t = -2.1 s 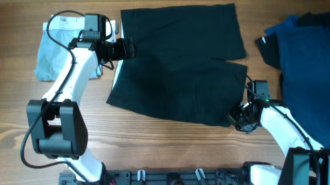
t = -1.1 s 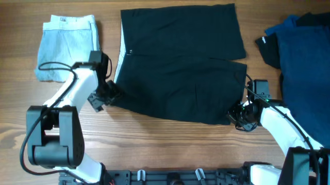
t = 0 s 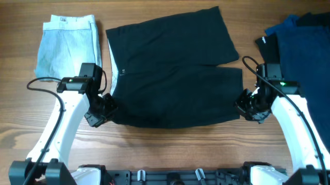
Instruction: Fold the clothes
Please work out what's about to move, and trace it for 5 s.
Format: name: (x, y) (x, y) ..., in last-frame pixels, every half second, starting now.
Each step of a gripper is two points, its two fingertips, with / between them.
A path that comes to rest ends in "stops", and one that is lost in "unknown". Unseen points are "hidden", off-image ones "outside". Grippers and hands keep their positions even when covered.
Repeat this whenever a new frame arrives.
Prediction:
black shorts: (174, 73) (175, 54) (172, 51) (171, 47) (170, 46) (168, 46) (165, 50) (167, 56) (176, 59) (187, 67) (190, 68)
robot's left gripper: (112, 119)/(112, 119) (108, 80)/(108, 80) (103, 51)/(103, 50) (100, 39)/(100, 39) (102, 42)/(108, 37) (107, 39)/(107, 39) (120, 69)/(120, 69) (131, 69)/(131, 69) (129, 57)/(129, 57) (130, 61)/(130, 61) (134, 72)/(135, 72)
robot's right gripper: (239, 112)/(239, 112) (250, 62)/(250, 62) (245, 26)/(246, 26) (226, 18)/(226, 18) (210, 18)/(217, 20) (218, 25)/(220, 25) (215, 69)/(215, 69) (226, 72)/(226, 72) (217, 69)/(218, 69) (239, 83)/(239, 83) (206, 58)/(206, 58)

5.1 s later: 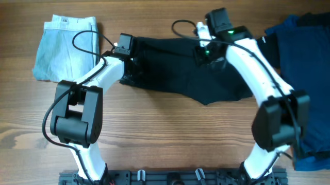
robot's left gripper: (134, 72)/(135, 72) (134, 72)/(135, 72) (134, 72)/(135, 72) (134, 72)/(136, 71) (135, 71)/(135, 71) (137, 34)/(137, 34) (136, 39)/(136, 39) (113, 31)/(130, 26) (115, 73)/(137, 67) (120, 80)/(138, 75) (132, 80)/(132, 80)
robot's right gripper: (195, 57)/(195, 57) (175, 51)/(175, 51) (190, 29)/(197, 28) (219, 43)/(220, 43) (217, 43)/(218, 43) (232, 38)/(232, 38) (236, 44)/(236, 44) (231, 38)/(253, 42) (239, 37)/(266, 41) stops

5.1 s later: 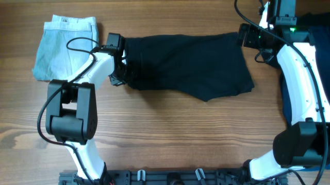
black shorts: (189, 65) (188, 66) (188, 66) (188, 66) (183, 62) (174, 58) (167, 56) (163, 55) (163, 55) (164, 57) (168, 58)
robot's left gripper: (132, 80)/(132, 80) (119, 75)/(139, 70) (118, 65)/(136, 61) (128, 63)/(129, 62) (127, 56)/(127, 56) (128, 41)/(128, 40) (126, 38)/(127, 38) (124, 30)/(125, 29) (125, 32)/(125, 32) (126, 34)/(127, 33) (135, 36)/(135, 36)
robot's right gripper: (239, 37)/(266, 41) (239, 37)/(266, 41) (239, 37)/(266, 41) (239, 37)/(266, 41) (236, 38)/(262, 43) (184, 64)/(184, 64) (159, 83)/(159, 83) (157, 61)/(157, 61) (167, 39)/(168, 39) (163, 41)/(163, 41) (161, 39)/(161, 39)

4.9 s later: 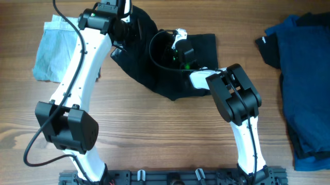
black shorts: (166, 58) (175, 61) (183, 65) (186, 66) (188, 66) (190, 67) (192, 69) (193, 70) stops
robot's left gripper: (135, 36)/(136, 36) (136, 33)/(137, 33) (176, 37)/(176, 37) (199, 48)/(204, 47) (180, 34)/(180, 34) (178, 50)/(178, 50) (172, 44)/(172, 44) (171, 80)/(171, 80) (195, 93)/(195, 93) (209, 82)/(209, 82) (221, 89)/(221, 89)
robot's right gripper: (160, 42)/(160, 42) (231, 61)/(232, 61) (240, 77)/(241, 77) (240, 76)/(241, 77) (217, 58)/(217, 58) (197, 89)/(197, 89) (216, 52)/(216, 52) (219, 55)/(220, 55) (219, 56)/(220, 56) (220, 56)/(220, 56) (230, 37)/(230, 37)

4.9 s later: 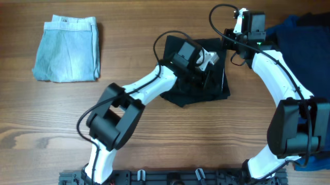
black shorts: (195, 70) (195, 70) (195, 70) (195, 70) (195, 70) (195, 70) (195, 70) (195, 70) (195, 70) (192, 69) (174, 59)
robot's left gripper: (219, 85)/(219, 85) (222, 99)/(222, 99) (229, 90)/(230, 91) (220, 66)/(221, 66) (184, 36)/(186, 36) (176, 40)/(178, 40) (174, 56)/(174, 56) (174, 92)/(174, 92) (211, 73)/(211, 73) (216, 97)/(218, 98) (156, 84)/(157, 84)
robot's right gripper: (227, 36)/(227, 36) (233, 39)/(256, 45) stops

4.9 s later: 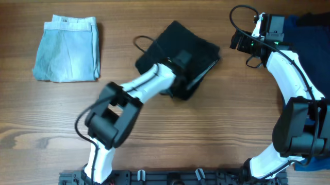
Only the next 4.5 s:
black shorts: (178, 60) (156, 57) (156, 57) (156, 57) (156, 57) (156, 57) (157, 57) (155, 56) (124, 45) (93, 33)
robot's left gripper: (174, 91)/(174, 91) (112, 65)/(123, 61) (123, 78)/(140, 72) (125, 83)/(142, 76) (122, 80)/(143, 70) (123, 79)/(145, 72) (124, 78)/(141, 72) (133, 73)/(133, 73) (105, 38)/(106, 38) (71, 39)/(72, 39)

